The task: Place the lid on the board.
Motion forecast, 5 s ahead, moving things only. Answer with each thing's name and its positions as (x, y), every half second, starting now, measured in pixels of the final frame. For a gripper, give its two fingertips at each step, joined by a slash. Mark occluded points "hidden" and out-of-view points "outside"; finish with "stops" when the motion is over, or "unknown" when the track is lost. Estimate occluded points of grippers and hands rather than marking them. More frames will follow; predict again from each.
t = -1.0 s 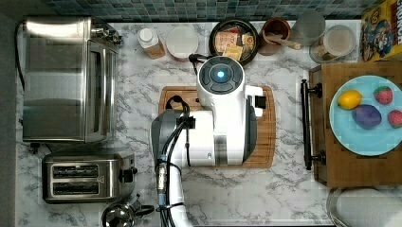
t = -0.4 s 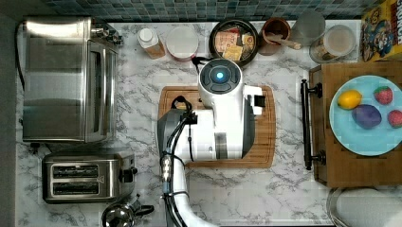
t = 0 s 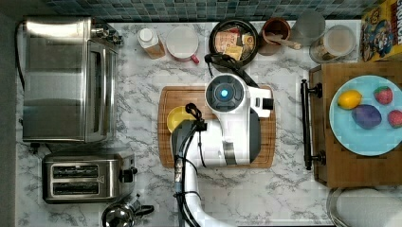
gripper: (241, 111)/(237, 107) (256, 124)/(252, 119) (265, 134)/(263, 129) (269, 140)/(263, 126) (269, 131)/(258, 106) (266, 135)/(256, 110) stops

